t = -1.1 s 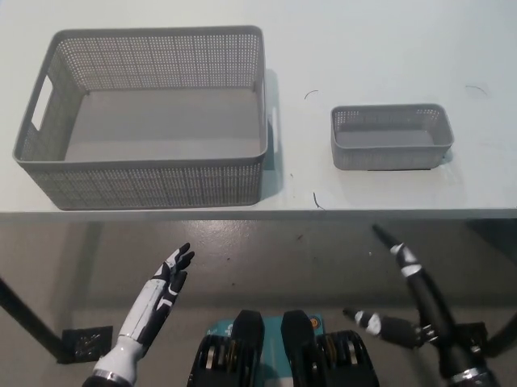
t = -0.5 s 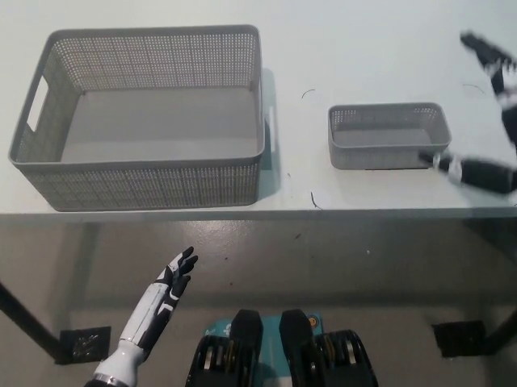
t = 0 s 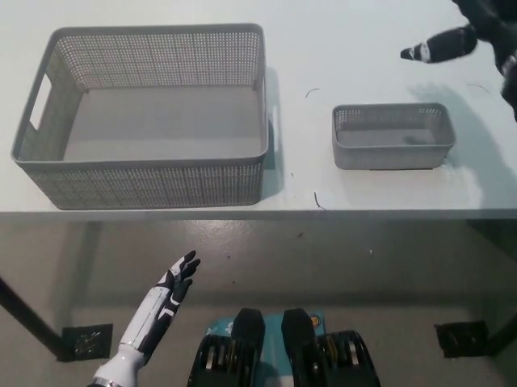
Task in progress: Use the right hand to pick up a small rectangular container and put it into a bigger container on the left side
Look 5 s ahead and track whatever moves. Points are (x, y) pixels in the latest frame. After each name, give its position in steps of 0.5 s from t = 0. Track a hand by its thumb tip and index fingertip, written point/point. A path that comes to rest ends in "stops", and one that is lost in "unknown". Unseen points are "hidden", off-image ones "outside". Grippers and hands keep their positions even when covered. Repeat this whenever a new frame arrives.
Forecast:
small gray rectangular basket: (392, 135) (392, 135) (392, 135) (392, 135) (392, 135) (392, 135) (392, 135) (391, 135) (385, 130) (370, 114) (370, 11)
right hand: (402, 55)/(428, 0) (404, 65)/(421, 1) (394, 66)/(398, 1) (374, 55)/(359, 0) (368, 96)/(348, 35) (371, 122)/(352, 64) (383, 157)/(365, 100) (380, 166)/(365, 105) (369, 156)/(361, 97) (349, 132)/(362, 79) (348, 26)/(361, 0)

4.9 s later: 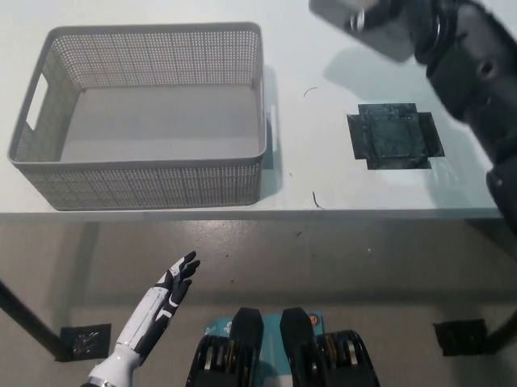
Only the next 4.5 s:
small gray rectangular basket: (370, 11) hidden (93, 3) (123, 38) (179, 114) stops
left hand: (191, 281)/(195, 252) (191, 280)/(195, 252) (191, 278)/(195, 250) (192, 274)/(196, 247) (194, 269)/(200, 241) (196, 267)/(202, 240) (195, 273)/(201, 245) (196, 274)/(201, 247) (198, 265)/(204, 237) (201, 252)/(207, 225)
right hand: (348, 26)/(361, 0) outside (61, 14)/(93, 0) (87, 34)/(111, 0) (111, 46)/(121, 0) outside outside (342, 237)/(382, 160) (327, 337)/(360, 248) (344, 303)/(386, 227)

